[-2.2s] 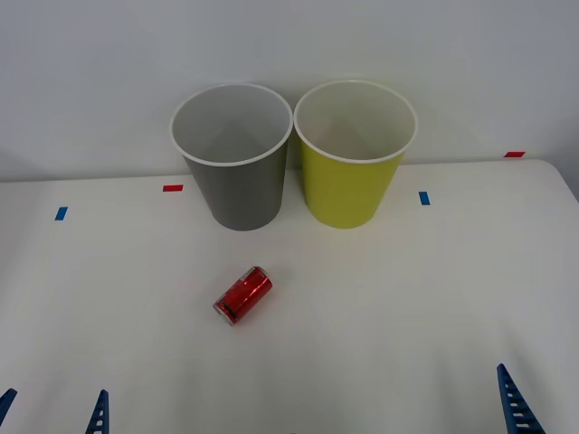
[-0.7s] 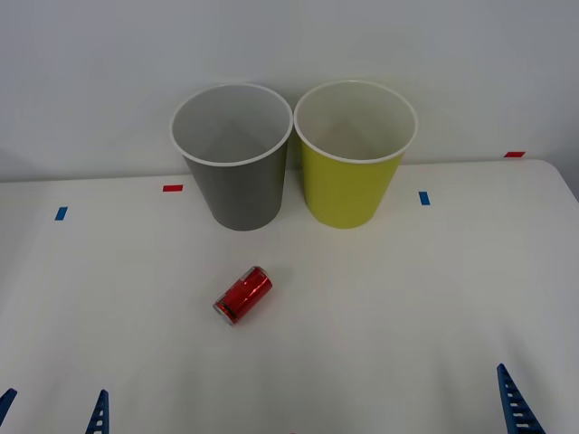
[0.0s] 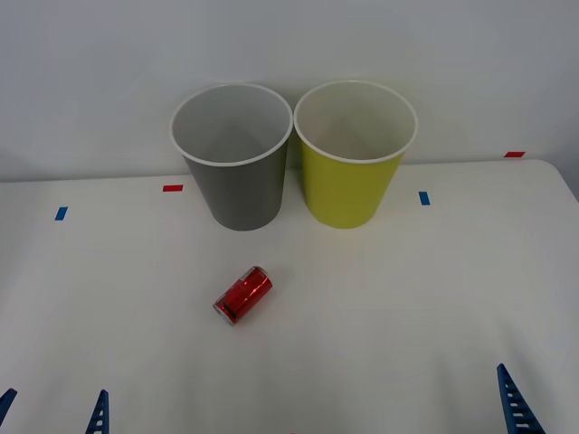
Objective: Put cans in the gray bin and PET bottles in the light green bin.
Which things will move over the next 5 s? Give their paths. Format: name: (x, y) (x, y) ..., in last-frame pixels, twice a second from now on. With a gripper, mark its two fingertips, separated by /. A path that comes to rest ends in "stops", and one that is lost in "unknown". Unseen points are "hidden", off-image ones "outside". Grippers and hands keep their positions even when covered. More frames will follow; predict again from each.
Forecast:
robot's left gripper: (100, 396)/(16, 394) (115, 390)/(38, 380) (149, 374)/(85, 347) (176, 365)/(125, 324) (186, 356)/(142, 312) (216, 351)/(176, 303) (233, 324)/(196, 278) (251, 316)/(212, 271) (271, 317)/(233, 276) (269, 313)/(231, 274) (262, 313)/(226, 273)

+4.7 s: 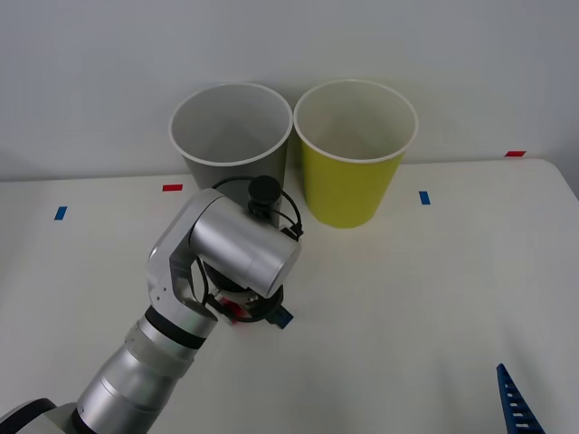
red soda can: (243, 296) (243, 296) (242, 295) (240, 293) (247, 286) (267, 269) (275, 230) (243, 160) (191, 93) (169, 33) (191, 12)
robot's left gripper: (271, 315)/(233, 277) (267, 311)/(229, 273) (264, 309)/(225, 274) (247, 297)/(234, 286) (245, 291)/(244, 290) (269, 276)/(268, 275) (286, 237)/(285, 236) (262, 150)/(261, 149) (212, 88)/(211, 87) (185, 29)/(183, 29) outside

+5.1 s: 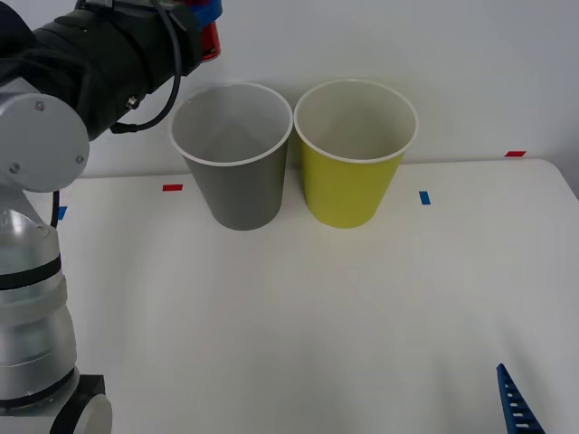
red soda can: (199, 9) (230, 29) (239, 37) hidden hidden hidden hidden hidden hidden hidden hidden
robot's left gripper: outside (247, 20)/(246, 19) (253, 27)/(251, 27) (275, 33)/(233, 21) (283, 34)/(220, 20) (228, 67)/(159, 50) (164, 136)/(95, 125) (129, 197)/(56, 189) (112, 252)/(36, 248) (127, 331)/(51, 326) (127, 366)/(48, 363)

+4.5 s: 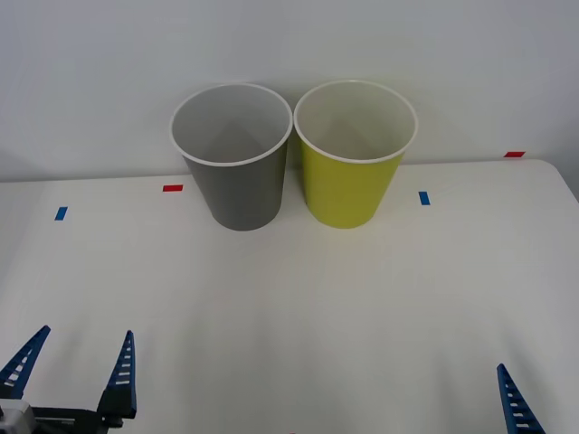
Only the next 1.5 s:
robot's left gripper: (126, 335)/(50, 331) (127, 366)/(48, 363) stops

